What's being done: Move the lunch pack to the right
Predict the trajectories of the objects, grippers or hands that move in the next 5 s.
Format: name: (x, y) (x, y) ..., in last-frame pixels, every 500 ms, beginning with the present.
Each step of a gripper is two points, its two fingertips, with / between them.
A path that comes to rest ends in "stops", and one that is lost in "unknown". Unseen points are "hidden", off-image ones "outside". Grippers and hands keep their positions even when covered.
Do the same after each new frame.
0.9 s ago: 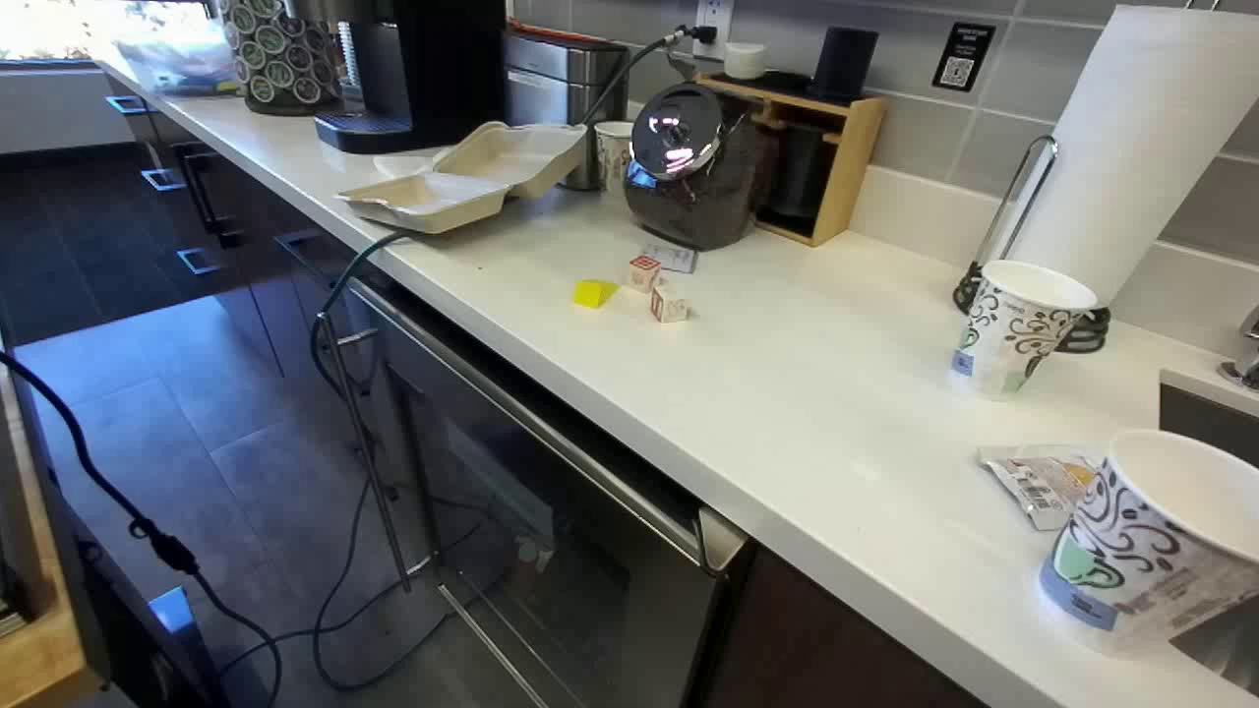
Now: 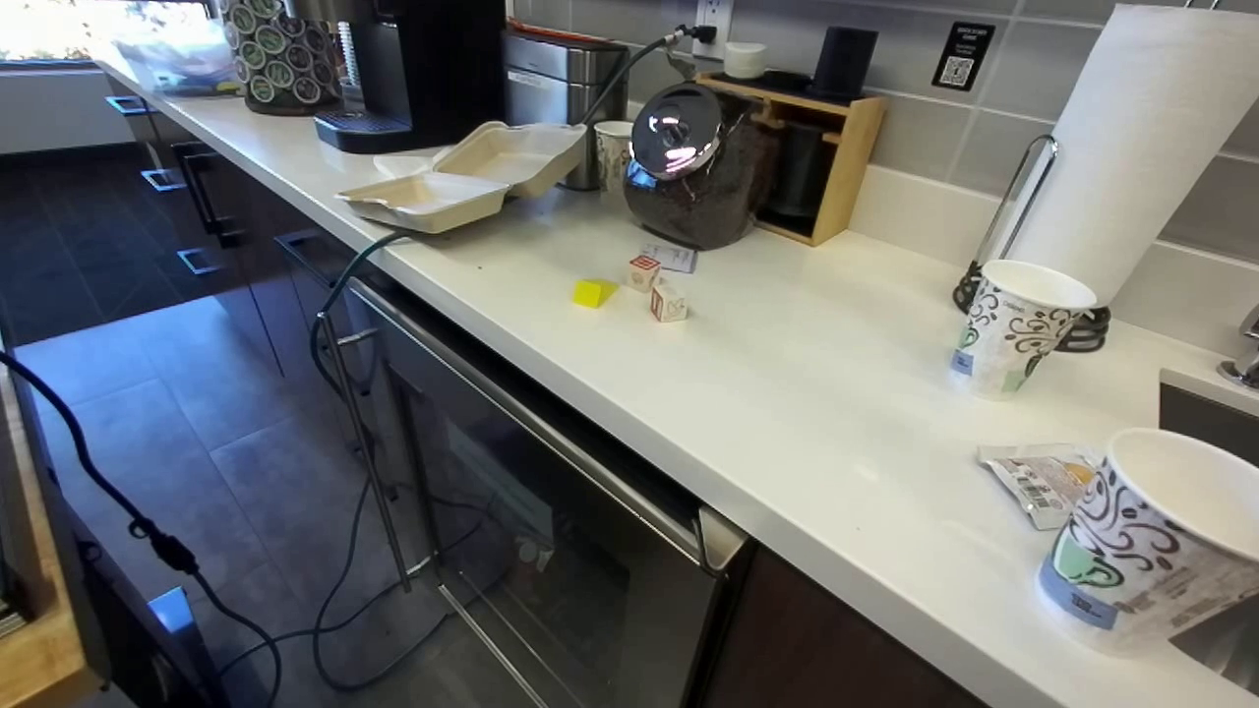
beige clamshell lunch box: (464, 177) (464, 177) (464, 177) (464, 177) (464, 177) (448, 168) (426, 155) (382, 127) (345, 83) (363, 56) (408, 52)
gripper: (389, 14)/outside (462, 96)/(395, 54) (519, 117)/(452, 85) (565, 179)/(507, 151) (555, 207)/(504, 172) (523, 200)/(488, 169) (497, 191)/(490, 185) (427, 136)/(426, 135) (385, 41)/(384, 39) (381, 18)/(379, 16) (461, 3)/(459, 0)

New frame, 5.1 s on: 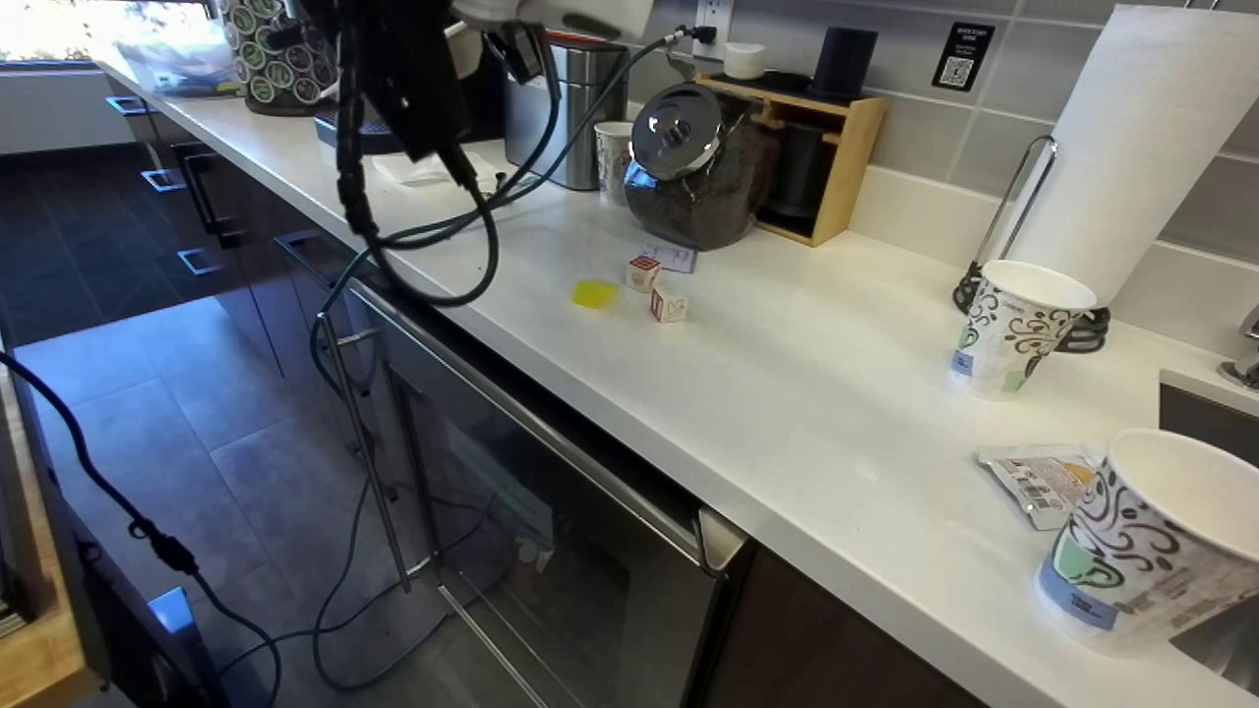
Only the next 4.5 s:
beige clamshell lunch box: (421, 53) (486, 57) (580, 59) (672, 114) (763, 169) (837, 217) (841, 238) (845, 259) (848, 276) (844, 284)
gripper: (479, 25)/(478, 22) (501, 67)/(500, 64) (575, 37)/(575, 34) (691, 137)/(691, 135) (749, 198)/(750, 196) (773, 223)/(774, 221) (781, 240)/(782, 238) (793, 249)/(794, 247) (804, 287)/(806, 285) (785, 310)/(811, 271)

